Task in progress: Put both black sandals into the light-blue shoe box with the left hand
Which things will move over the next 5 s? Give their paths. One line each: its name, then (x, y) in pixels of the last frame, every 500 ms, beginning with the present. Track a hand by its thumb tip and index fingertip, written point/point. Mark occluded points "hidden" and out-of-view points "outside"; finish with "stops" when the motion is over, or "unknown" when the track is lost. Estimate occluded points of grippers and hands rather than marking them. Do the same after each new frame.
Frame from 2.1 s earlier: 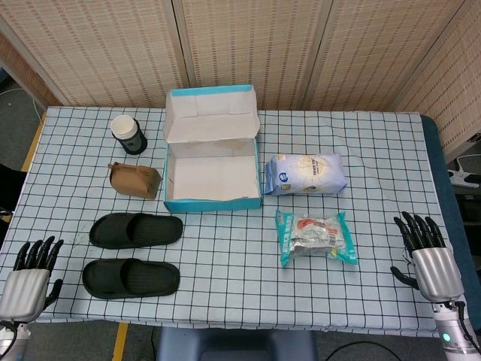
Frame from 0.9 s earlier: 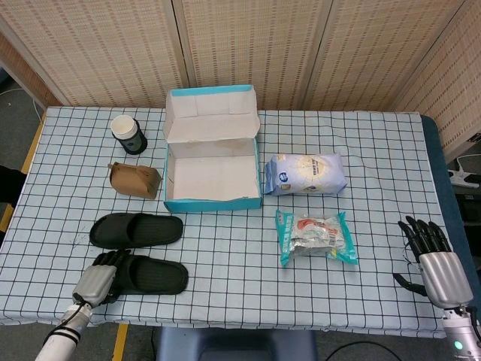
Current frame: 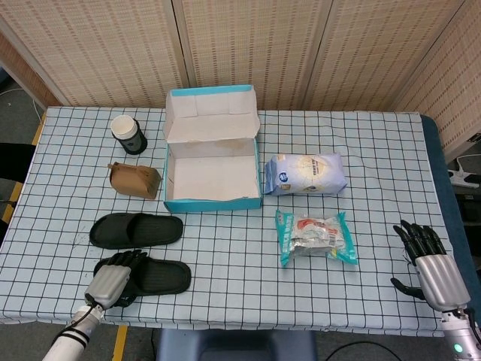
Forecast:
black sandal: (143, 277) (143, 277) (137, 276) (145, 256) (167, 217) (198, 175) (215, 160) (225, 157) (211, 167) (202, 176) (201, 179)
light-blue shoe box: (213, 151) (213, 151) (213, 151) (213, 151) (213, 151) (213, 151) (216, 148) (216, 149) (211, 149) (202, 150) (199, 151)
left robot hand: (135, 297)/(146, 253) (147, 296)/(159, 255) (140, 295)/(152, 255) (149, 276)/(160, 238) (170, 238)/(181, 200) (200, 192)/(210, 157) (211, 171)/(220, 140) (222, 168)/(232, 138) (212, 181)/(222, 150) (206, 191)/(215, 160) (207, 192)/(217, 160)
right robot hand: (392, 280)/(395, 227) (394, 279)/(397, 226) (394, 279)/(398, 226) (395, 278)/(399, 225) (399, 276)/(404, 223) (407, 271)/(415, 218) (402, 274)/(407, 222) (399, 276)/(402, 225) (396, 280)/(397, 228) (392, 285)/(390, 233) (391, 285)/(390, 233)

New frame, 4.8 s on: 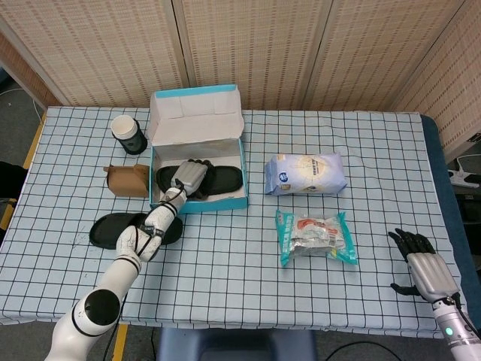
black sandal: (199, 180) (206, 177) (206, 177) (206, 177) (206, 177) (206, 177) (206, 177) (206, 177) (207, 174) (211, 169) (213, 165)
black sandal: (136, 230) (137, 231) (137, 231) (137, 231) (137, 231) (137, 231) (137, 231) (134, 230) (129, 223) (147, 198) (182, 166)
light-blue shoe box: (198, 152) (202, 150) (202, 150) (202, 150) (202, 150) (202, 150) (202, 150) (203, 150) (205, 147) (210, 143) (213, 141)
left robot hand: (205, 196)/(213, 166) (211, 185)/(226, 147) (211, 194)/(227, 154) (195, 235)/(206, 193) (134, 251)/(140, 207) (126, 254)/(128, 212) (134, 252)/(138, 211) (134, 249)/(139, 213) (130, 242)/(135, 209) (148, 218)/(152, 184) (180, 187)/(184, 152)
right robot hand: (391, 285)/(389, 233) (392, 284)/(392, 232) (394, 284)/(395, 231) (392, 288)/(394, 234) (396, 290)/(402, 235) (402, 294)/(411, 238) (401, 294)/(409, 237) (399, 293)/(406, 237) (397, 294)/(403, 237) (396, 292)/(401, 237) (394, 290)/(398, 235)

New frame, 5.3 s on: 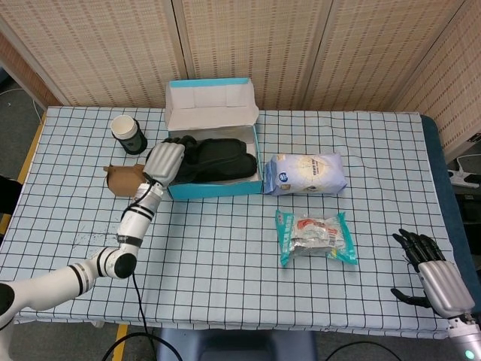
black sandal: (213, 165) (213, 165) (216, 168) (207, 173) (204, 177) (211, 184) (219, 183) (224, 182) (224, 184) stops
black sandal: (198, 156) (216, 158) (217, 175) (207, 180) (205, 185) (213, 192) (220, 190) (224, 188) (225, 191) (227, 195) (228, 195)
light-blue shoe box: (213, 141) (213, 141) (214, 144) (206, 147) (204, 151) (210, 158) (219, 159) (223, 158) (223, 160) stops
left robot hand: (192, 175)/(196, 142) (208, 174)/(215, 145) (215, 195)/(222, 170) (208, 199)/(216, 174) (204, 204)/(215, 180) (207, 214)/(217, 188) (209, 210)/(218, 180) (211, 209)/(219, 178) (213, 216)/(220, 186) (215, 224)/(223, 192) (217, 218)/(224, 186)

